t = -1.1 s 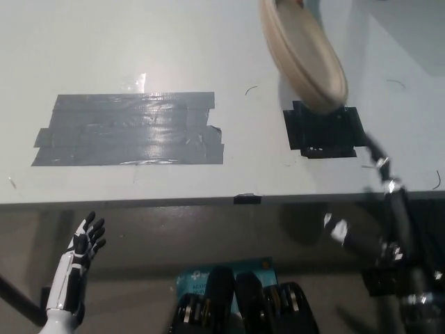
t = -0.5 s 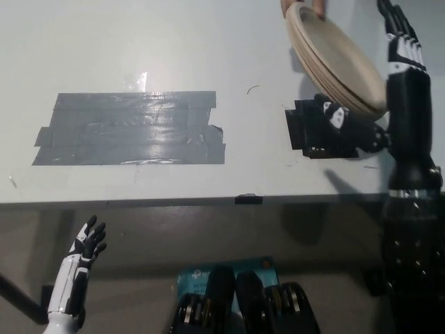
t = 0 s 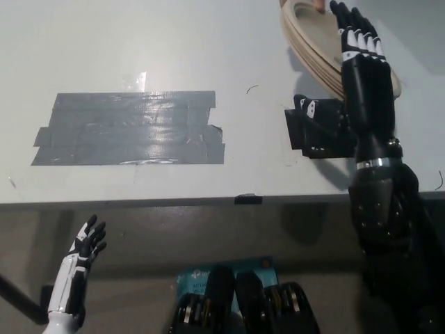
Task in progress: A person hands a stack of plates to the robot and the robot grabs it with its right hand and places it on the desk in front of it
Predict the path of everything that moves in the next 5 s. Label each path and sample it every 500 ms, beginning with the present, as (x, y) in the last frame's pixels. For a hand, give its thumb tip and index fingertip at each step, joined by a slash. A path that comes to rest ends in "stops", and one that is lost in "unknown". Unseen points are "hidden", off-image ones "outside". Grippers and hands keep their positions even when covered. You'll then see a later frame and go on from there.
stack of beige plates: (341, 50) (334, 56) (334, 45) (337, 38) (341, 53) (330, 97) (324, 95) (324, 92) (329, 94) stops
left robot hand: (88, 239)/(95, 216) (87, 238)/(95, 215) (88, 235)/(95, 212) (91, 239)/(98, 216) (97, 248)/(98, 225) (97, 248)/(99, 225) (99, 247)/(102, 224) (98, 246)/(102, 224) (98, 241)/(103, 219) (98, 229)/(106, 207) (101, 220)/(112, 197)
right robot hand: (298, 97)/(333, 3) (324, 96)/(345, 18) (337, 86)/(348, 52) (334, 57)/(362, 43) (341, 68)/(365, 55) (330, 117)/(344, 99) (313, 120)/(314, 86) (320, 123)/(320, 64) (337, 127)/(338, 65) (338, 145)/(345, 66) (332, 178)/(346, 86)
human hand: (321, 10)/(286, 10) (311, 16)/(279, 19) (315, 9)/(283, 16) (311, 8)/(296, 22) outside outside outside outside outside outside outside

